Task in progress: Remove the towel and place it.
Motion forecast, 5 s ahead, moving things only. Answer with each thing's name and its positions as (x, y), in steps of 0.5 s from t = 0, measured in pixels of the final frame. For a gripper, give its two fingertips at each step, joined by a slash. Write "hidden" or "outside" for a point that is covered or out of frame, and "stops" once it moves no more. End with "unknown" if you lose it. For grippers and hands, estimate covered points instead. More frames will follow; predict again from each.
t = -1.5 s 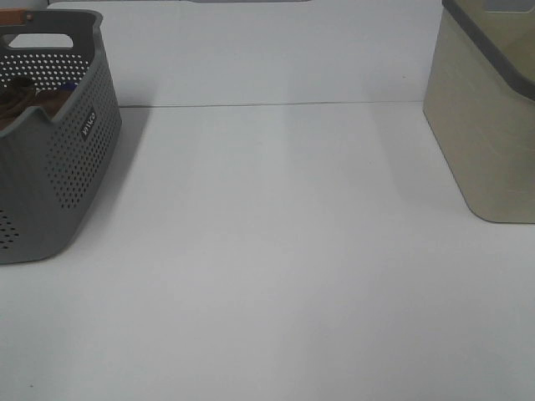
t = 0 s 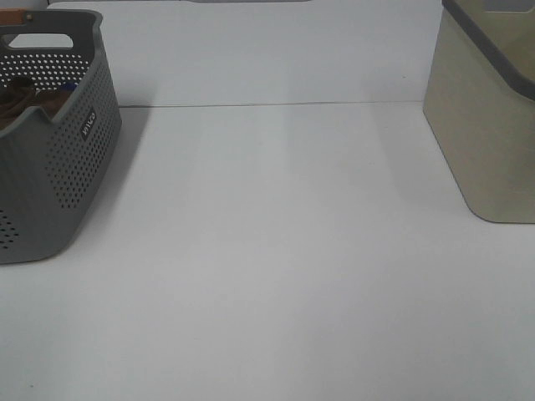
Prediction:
left gripper: outside outside outside outside outside outside outside outside outside (0, 30)/(13, 30) (0, 55)/(21, 53)

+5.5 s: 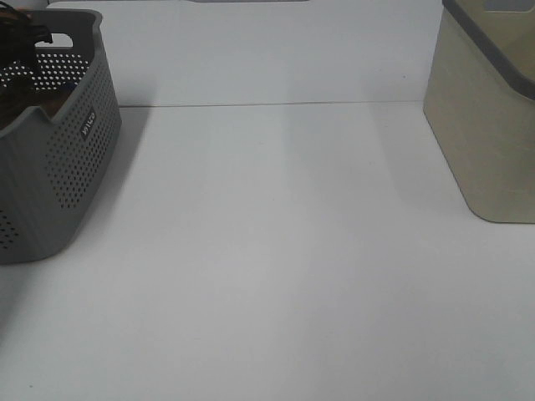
brown towel: (23, 105) (23, 105) (23, 105) (23, 105) (22, 87) (60, 75) (121, 78) (183, 81) (217, 84) (245, 87) (269, 89)
left gripper: (3, 82)/(38, 76) (10, 91)/(45, 82) (16, 92)/(39, 86) (23, 92)/(32, 90) (3, 12)/(8, 10) outside outside outside outside outside outside

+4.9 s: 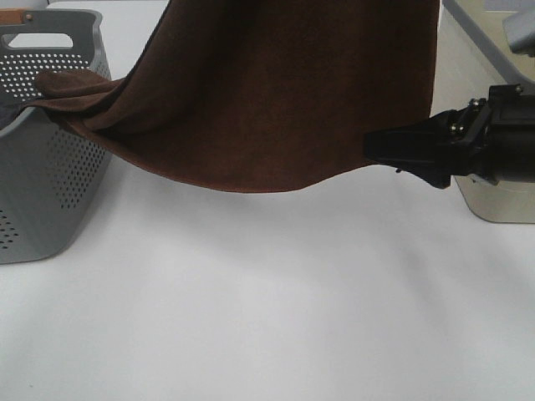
brown towel: (269, 89) (273, 90) (322, 94) (339, 92) (305, 120) (285, 128) (318, 63) (287, 46) (280, 66) (307, 74) (305, 130)
left gripper: outside outside outside outside outside outside outside outside outside (136, 4)/(146, 3) (108, 86)/(120, 84)
right gripper: (364, 147)/(376, 136) (378, 131)/(380, 123) (459, 125)/(456, 118) outside outside outside outside outside outside (456, 38)/(454, 31) (497, 116)/(493, 110)

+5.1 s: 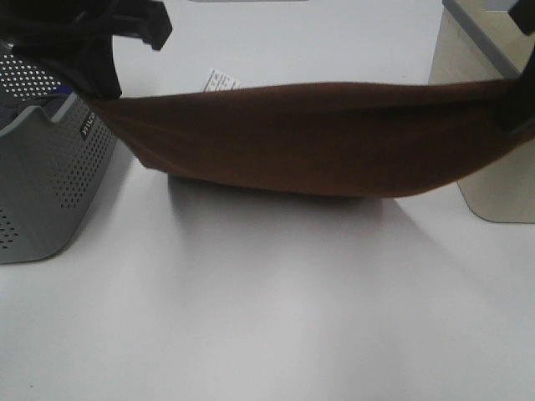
brown towel: (303, 139) (282, 236) (277, 263) (274, 284) (273, 286) (273, 286) (273, 286) (273, 286) (274, 285) (279, 283) (282, 282)
left gripper: (104, 99)/(115, 98) (69, 297)/(84, 294) (67, 347)/(97, 349) (67, 387)/(114, 395) (134, 182)/(183, 190) (139, 143)/(185, 148) (152, 124)/(194, 124) (157, 117)/(198, 118) (161, 112)/(201, 114) (169, 128)/(207, 130) (175, 151)/(210, 153)
right gripper: (504, 129)/(499, 123) outside outside (504, 355)/(533, 368) (473, 167)/(522, 173) (393, 112)/(433, 114) (341, 115)/(374, 114) (337, 141)/(364, 139) (338, 160)/(354, 158) (358, 154)/(362, 153) (365, 151)/(369, 150)

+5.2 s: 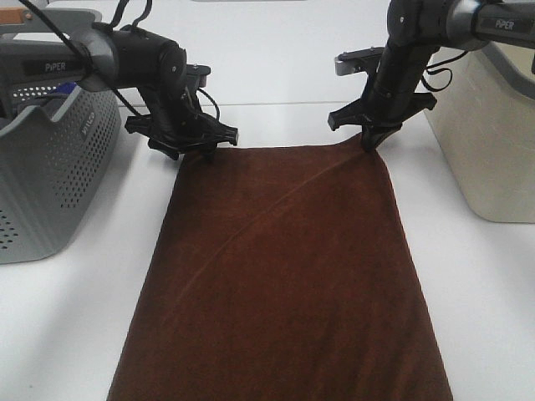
brown towel: (282, 282) (283, 281) (279, 271) (274, 261) (271, 255) (271, 262) stops
left gripper: (176, 160)/(210, 161) (197, 154)/(204, 155) (203, 134)/(208, 134) (208, 113)/(213, 113) (212, 98)/(219, 97) (211, 102)/(226, 95) (197, 53)/(217, 50) (186, 12)/(208, 15) outside (0, 21)/(27, 32) outside
right gripper: (365, 151)/(369, 150) (365, 149)/(369, 148) (355, 123)/(359, 123) (345, 95)/(349, 96) (340, 78)/(347, 79) (347, 87)/(365, 85) (355, 52)/(380, 50) (360, 22)/(387, 20) outside (491, 58)/(533, 53) outside

